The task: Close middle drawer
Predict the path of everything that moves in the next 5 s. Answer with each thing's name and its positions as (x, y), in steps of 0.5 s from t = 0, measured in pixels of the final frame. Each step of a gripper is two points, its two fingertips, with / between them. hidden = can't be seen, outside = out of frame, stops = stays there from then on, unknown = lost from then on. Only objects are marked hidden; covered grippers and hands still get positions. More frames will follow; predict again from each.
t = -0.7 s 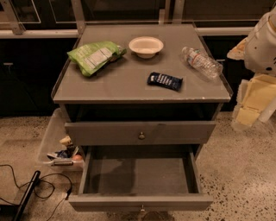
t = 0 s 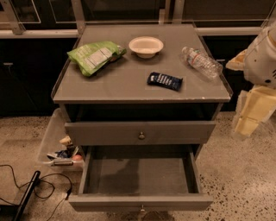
robot gripper: (226, 66)/(239, 137) (219, 104)/(232, 172) (214, 136)/(223, 184) (211, 165)/(214, 183) (206, 176)/(207, 182) (201, 177)/(201, 183) (195, 179)/(195, 183) (193, 182)/(193, 187) (186, 193)/(187, 198) (182, 201)/(182, 206) (177, 208)/(177, 212)

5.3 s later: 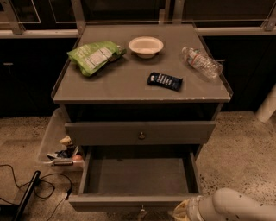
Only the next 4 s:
gray drawer with metal knob: (141, 178) (141, 178) (141, 178) (140, 175) (140, 168) (140, 161) (140, 154) (140, 148) (140, 142)
robot gripper: (173, 212)/(174, 216) (172, 210)/(173, 215) (172, 210)/(172, 215) (172, 205)/(175, 216) (173, 193)/(182, 219) (169, 184)/(171, 199) (169, 175)/(169, 179) (171, 165)/(173, 177) (173, 156)/(178, 193)

